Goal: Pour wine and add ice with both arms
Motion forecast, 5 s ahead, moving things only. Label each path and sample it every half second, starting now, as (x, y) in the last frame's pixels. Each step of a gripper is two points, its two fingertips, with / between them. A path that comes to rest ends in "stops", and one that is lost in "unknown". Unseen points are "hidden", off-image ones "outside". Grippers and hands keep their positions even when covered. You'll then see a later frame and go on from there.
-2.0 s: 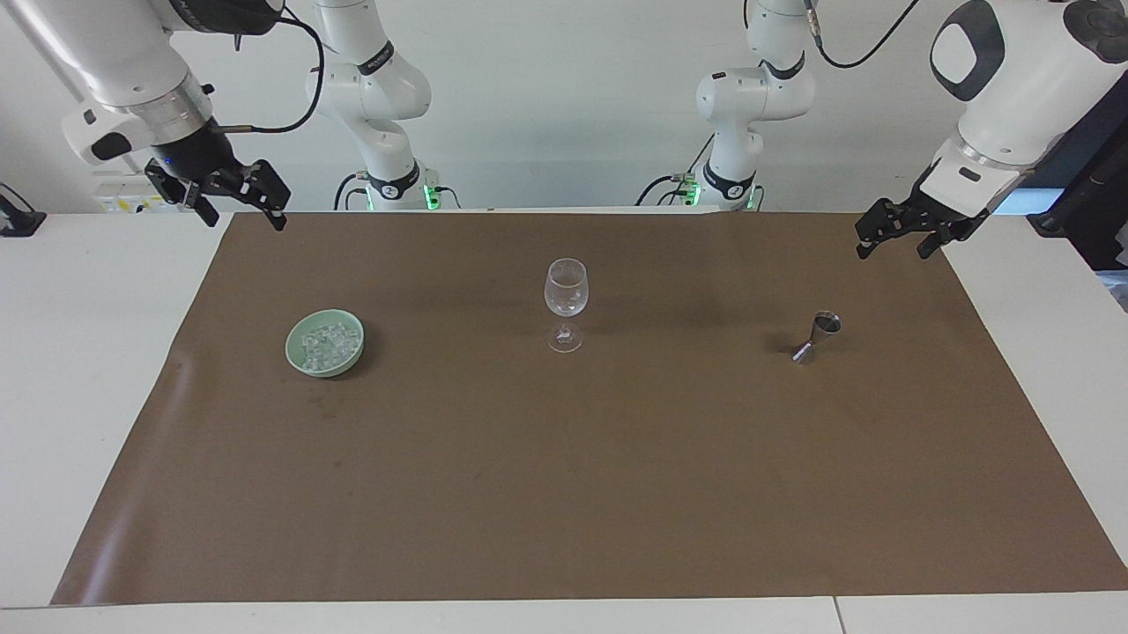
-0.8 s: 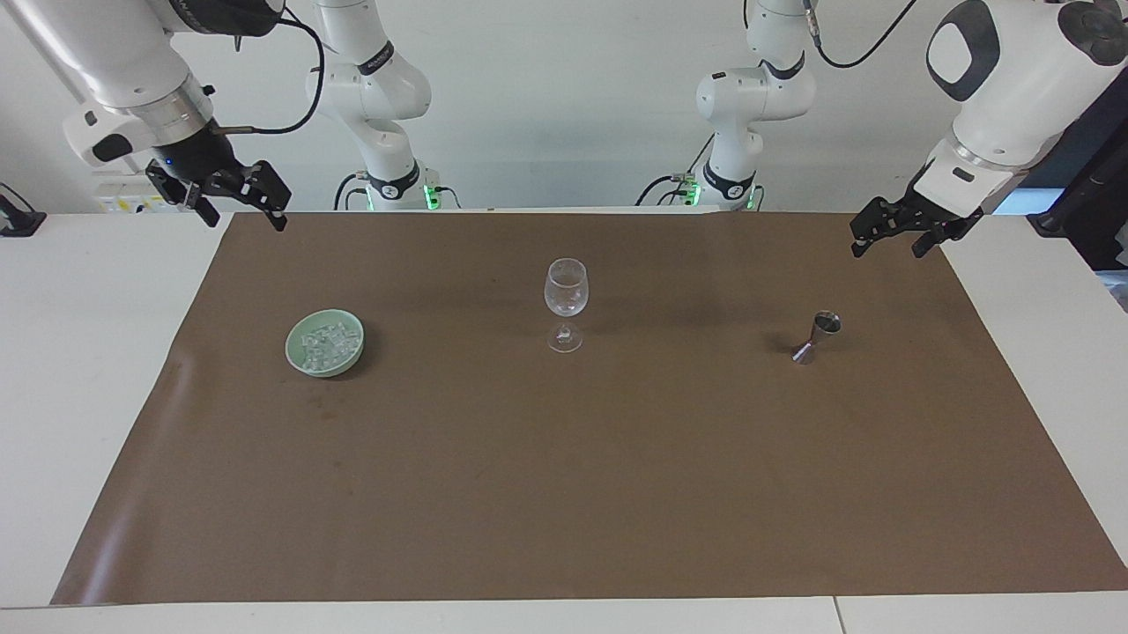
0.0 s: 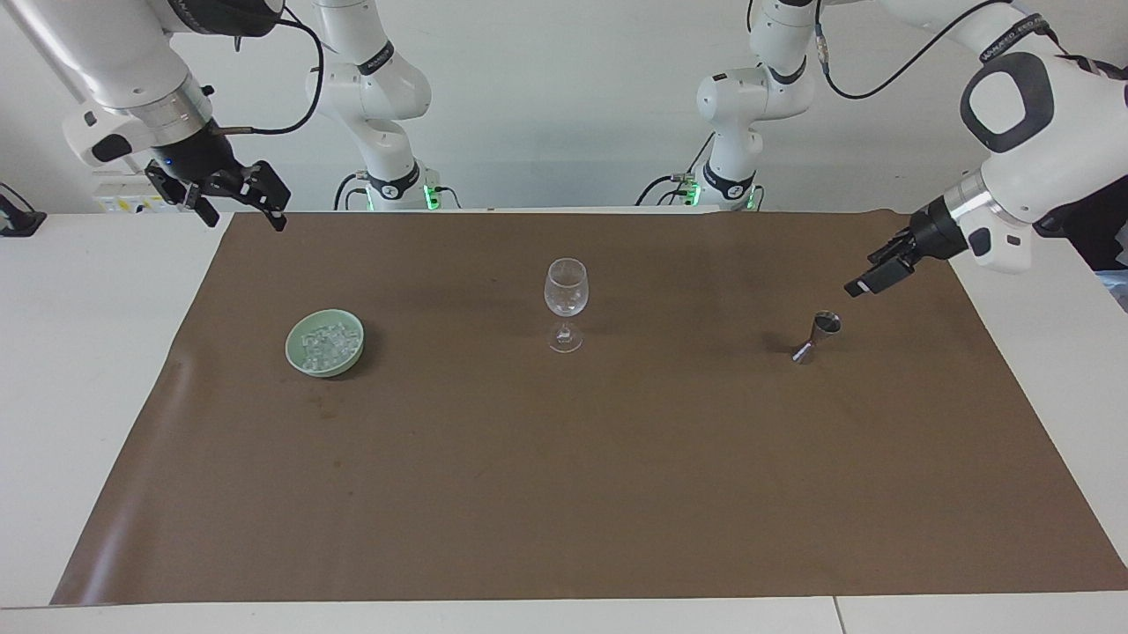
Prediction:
robot's left gripper: (851, 289)/(873, 262) (883, 340)/(878, 298) (906, 366)/(886, 323) (869, 370)/(846, 329) (846, 364)/(820, 327) (828, 372)/(802, 336) (825, 363)/(800, 326) (828, 359)/(802, 323) (826, 359)/(801, 327) (812, 350)/(804, 340) (814, 347)/(807, 339)

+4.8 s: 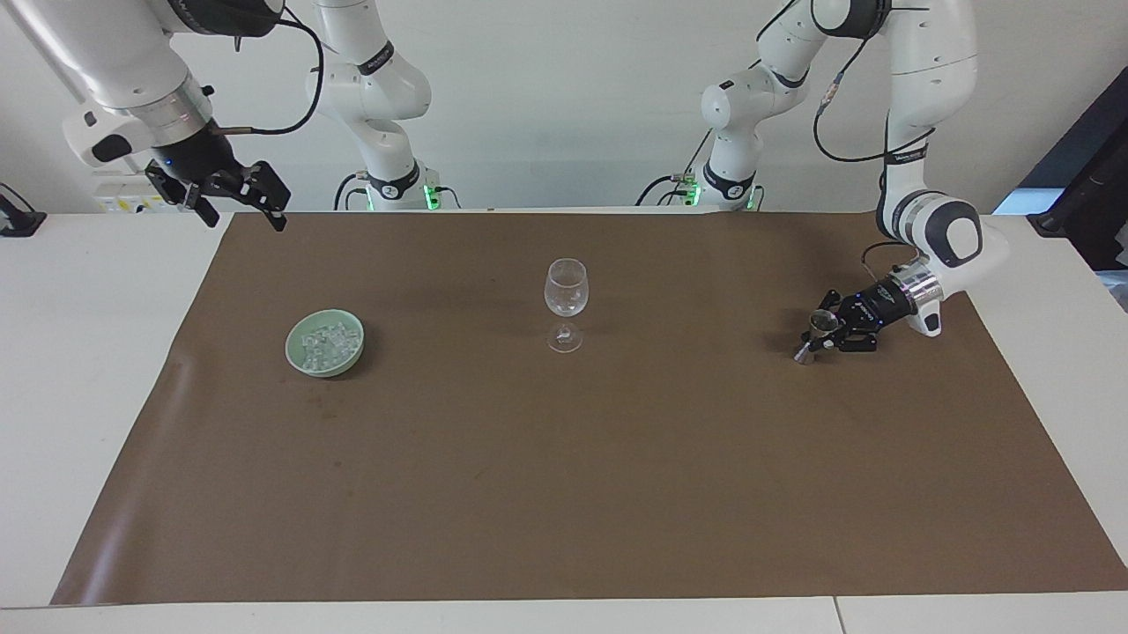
steel jigger: (814, 336) (814, 309) (750, 257) (675, 239) (636, 248) (617, 259) (613, 267) (613, 271) (610, 273) stops
robot's left gripper: (812, 349)/(805, 341) (814, 328)/(808, 319) (748, 269)/(745, 260) (671, 251)/(670, 240) (615, 257)/(615, 248) (618, 276)/(618, 267) (611, 282)/(611, 274) (613, 284)/(614, 277) stops
robot's right gripper: (217, 222)/(279, 226) (217, 222)/(280, 226) (223, 218)/(285, 221) (243, 250)/(305, 241) (279, 299)/(332, 276) (301, 336)/(344, 309) (317, 346)/(350, 325) (319, 347)/(349, 327) stops

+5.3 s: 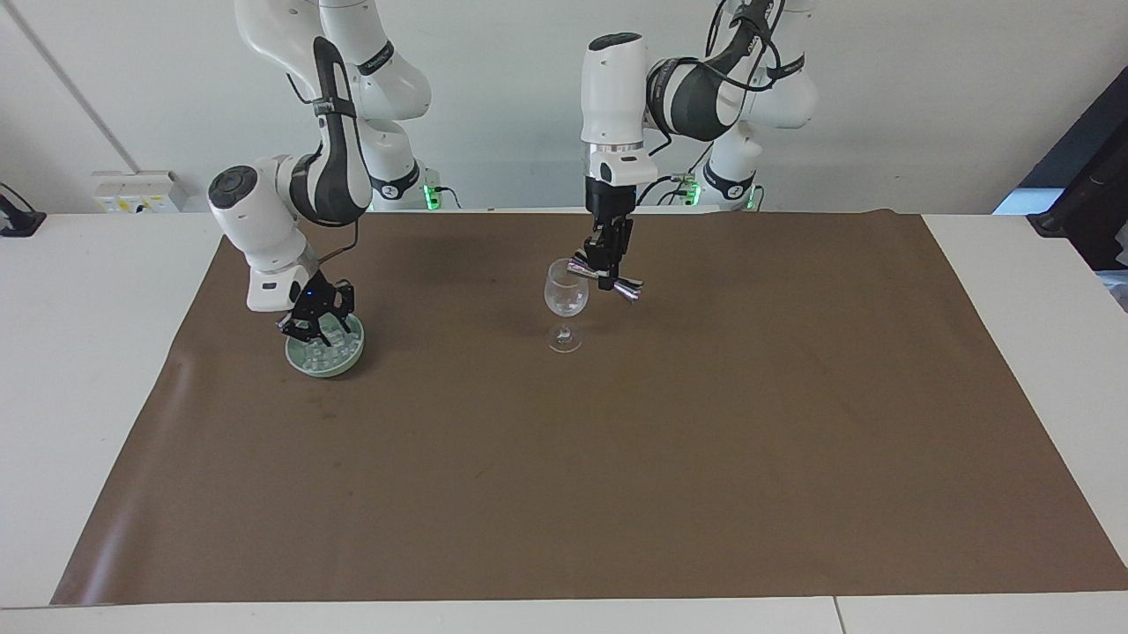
steel jigger: (604, 276) (607, 276) (620, 280) (672, 296) (751, 312) (799, 339) (828, 359) (837, 365) (830, 362) stops
clear ice cube: (337, 338) (339, 338) (336, 338) (364, 316) (445, 263) (534, 250) (559, 265) (565, 265) (566, 290) (566, 302) (566, 303)
robot's left gripper: (606, 289)/(611, 284) (608, 286)/(612, 281) (614, 290)/(615, 283) (672, 308)/(671, 299) (758, 325)/(754, 315) (797, 353)/(793, 343) (826, 376)/(819, 366) (836, 377)/(829, 367) (823, 374)/(817, 365) (845, 381)/(817, 343) (892, 371)/(861, 333)
robot's right gripper: (328, 344)/(346, 332) (333, 342)/(345, 334) (332, 343)/(343, 336) (323, 327)/(335, 319) (429, 262)/(444, 255) (533, 246)/(547, 242) (551, 274)/(565, 271) (562, 263)/(575, 261) (558, 263)/(574, 260) (544, 264)/(570, 260) (455, 260)/(514, 259)

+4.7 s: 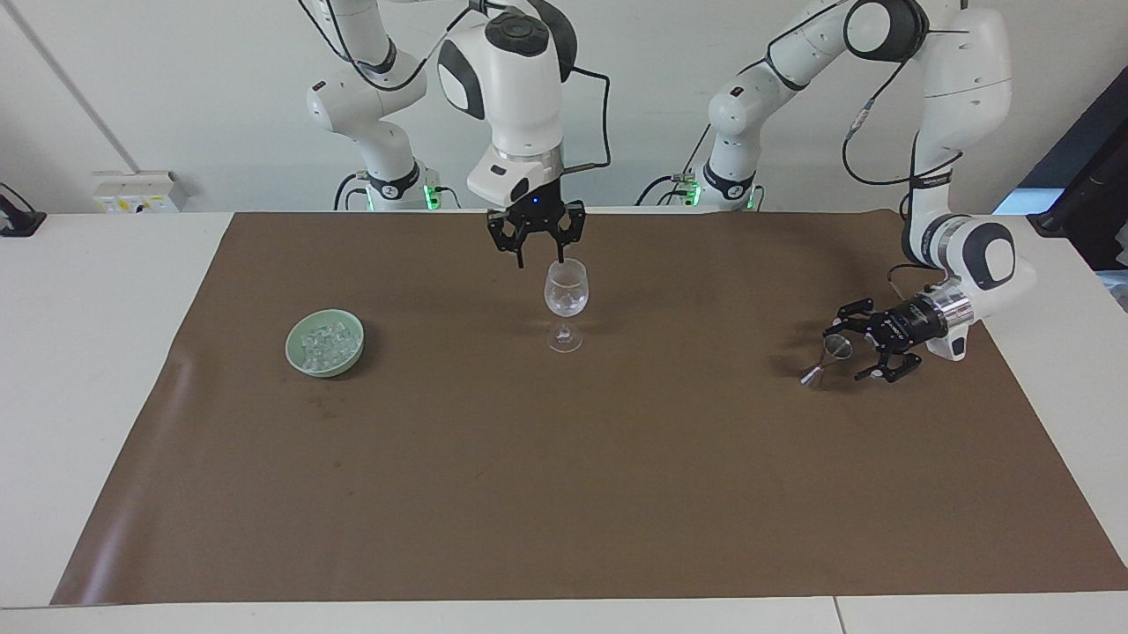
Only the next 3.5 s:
robot's left gripper: (858, 376)/(828, 337) (911, 368)/(882, 331) (895, 353)/(891, 319) (858, 312)/(887, 288) (839, 286)/(889, 277) (874, 243)/(929, 239) (860, 235)/(917, 235) (862, 237)/(921, 236)
robot's right gripper: (522, 265)/(557, 260) (422, 260)/(482, 261) (292, 241)/(351, 247) (218, 224)/(277, 230) (204, 211)/(264, 217) (214, 210)/(275, 213) stops

